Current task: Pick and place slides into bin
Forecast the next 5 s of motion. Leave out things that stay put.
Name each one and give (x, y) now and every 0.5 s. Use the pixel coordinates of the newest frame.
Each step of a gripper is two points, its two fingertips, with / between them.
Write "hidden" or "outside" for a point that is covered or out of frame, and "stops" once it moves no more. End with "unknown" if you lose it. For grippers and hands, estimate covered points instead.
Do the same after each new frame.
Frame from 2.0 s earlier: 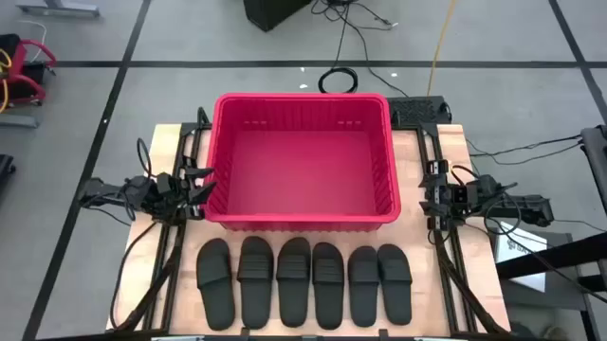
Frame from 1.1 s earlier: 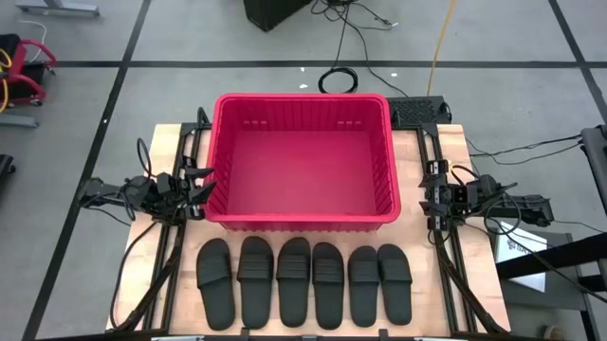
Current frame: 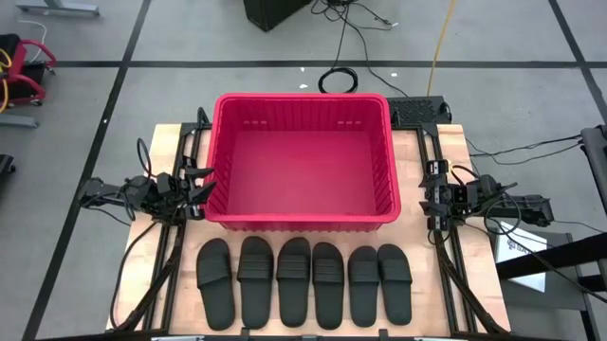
robot's left gripper: (212, 170)/(214, 182) (212, 170)/(214, 182) (212, 170)/(214, 182) (212, 170)/(214, 182) (212, 170)/(214, 182) (212, 170)/(214, 182) (212, 171)/(212, 182) (202, 164)/(201, 176) (200, 164)/(197, 174) (186, 158)/(182, 171) (204, 158)/(203, 172)
robot's right gripper: (423, 201)/(422, 187) (423, 201)/(422, 187) (423, 201)/(422, 187) (423, 201)/(422, 187) (423, 201)/(422, 187) (425, 201)/(424, 187) (426, 203)/(423, 189) (421, 204)/(418, 190) (423, 200)/(420, 187) (444, 191)/(442, 177) (416, 198)/(413, 183)

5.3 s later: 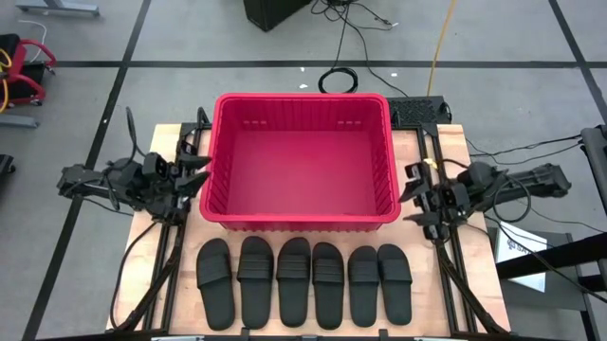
robot's right gripper: (408, 217)/(403, 202) (400, 244)/(395, 228) (381, 268)/(375, 252) (366, 283)/(360, 268) (364, 306)/(358, 291) (375, 317)/(370, 303) (384, 307)/(380, 294) (392, 296)/(391, 285) (394, 286)/(393, 276) (397, 281)/(397, 271) (401, 269)/(401, 260)

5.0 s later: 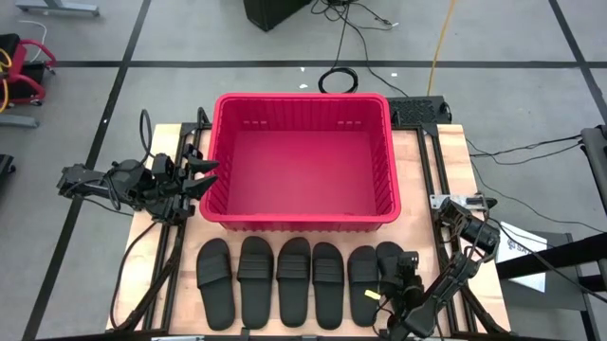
black slide sandal: (395, 281) (395, 280) (399, 280) (398, 280) (388, 288) (369, 258) (352, 196) (353, 148) (353, 134) (354, 145) (355, 148)
robot's left gripper: (219, 164)/(217, 177) (219, 164)/(217, 177) (219, 164)/(218, 177) (220, 163)/(218, 175) (220, 163)/(218, 175) (219, 163)/(218, 175) (218, 160)/(217, 173) (218, 148)/(221, 159) (209, 135)/(215, 145) stops
robot's right gripper: (401, 269)/(401, 260) (402, 261)/(403, 258) (407, 259)/(407, 259) (405, 257)/(405, 257) (382, 267)/(382, 267) (359, 236)/(359, 235) (349, 169)/(349, 169) (359, 123)/(359, 122) (361, 111)/(361, 111) (358, 126)/(358, 126) (360, 131)/(360, 131)

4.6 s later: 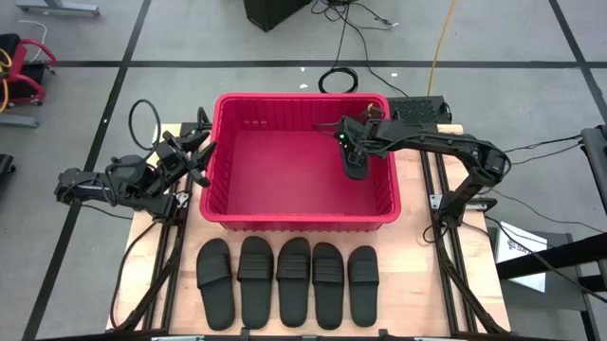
black slide sandal: (354, 148) (355, 149) (356, 149) (357, 149) (358, 153) (359, 152) (358, 159) stops
robot's left gripper: (210, 133)/(217, 142) (210, 133)/(217, 142) (210, 133)/(217, 142) (212, 135)/(218, 144) (212, 135)/(218, 144) (212, 135)/(218, 144) (212, 135)/(218, 144) (214, 137)/(220, 147) (213, 136)/(219, 146) (211, 134)/(218, 144) (222, 152)/(224, 163)
robot's right gripper: (359, 129)/(359, 129) (361, 131)/(361, 131) (362, 134)/(362, 134) (361, 136)/(362, 133) (359, 143)/(361, 136) (357, 141)/(360, 133) (355, 137)/(359, 128) (354, 136)/(358, 126) (354, 148)/(357, 138) (353, 181)/(353, 170) (359, 225)/(354, 213)

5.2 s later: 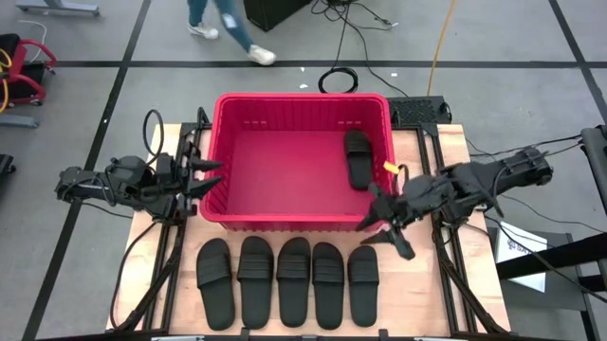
robot's left gripper: (223, 166)/(222, 179) (232, 178)/(230, 191) (234, 194)/(230, 207) (236, 198)/(232, 211) (236, 200)/(232, 213) (237, 200)/(233, 213) (238, 201)/(234, 214) (239, 201)/(235, 214) (246, 196)/(245, 209) stops
robot's right gripper: (359, 243)/(354, 232) (352, 273)/(349, 261) (359, 292)/(358, 280) (366, 297)/(365, 286) (364, 283)/(364, 273) (361, 271)/(362, 262) (360, 266)/(362, 257) (359, 265)/(361, 259) (360, 262)/(360, 262) (362, 265)/(362, 265) (352, 265)/(352, 264)

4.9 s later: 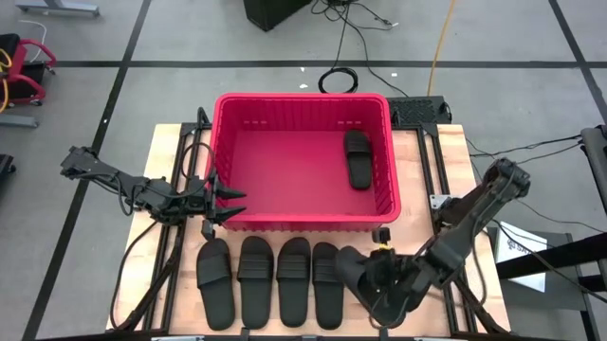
black slide sandal: (369, 286) (364, 253) (356, 195) (353, 160) (355, 163) (360, 171) (361, 173) (361, 173) (362, 175) stops
robot's left gripper: (246, 195)/(245, 208) (241, 178)/(243, 190) (233, 152)/(236, 163) (228, 130)/(234, 140) (228, 122)/(235, 131) stops
robot's right gripper: (355, 266)/(355, 266) (349, 229)/(349, 229) (348, 165)/(348, 164) (349, 129)/(350, 128) (350, 142)/(350, 142) (357, 151)/(357, 151) (358, 155)/(358, 155) (357, 158)/(357, 158) (357, 161)/(357, 160) (359, 161)/(359, 160) (360, 165)/(362, 160)

